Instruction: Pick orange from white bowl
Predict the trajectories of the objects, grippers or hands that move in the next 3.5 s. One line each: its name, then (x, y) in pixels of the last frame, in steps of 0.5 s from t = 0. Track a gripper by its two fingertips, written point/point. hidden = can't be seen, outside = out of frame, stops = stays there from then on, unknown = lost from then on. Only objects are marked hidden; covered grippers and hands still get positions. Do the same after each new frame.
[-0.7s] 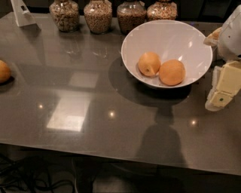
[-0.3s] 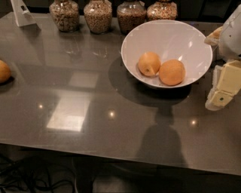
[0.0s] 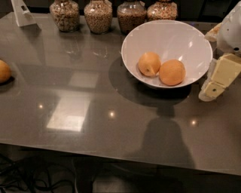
robot gripper with cream fingers: (203, 98)/(206, 37) (188, 81)/(202, 34) (177, 77)/(197, 38) (170, 78)/(190, 44) (163, 80)/(184, 51) (163, 81)/(182, 55) (163, 82)/(181, 59) (163, 82)/(180, 61)

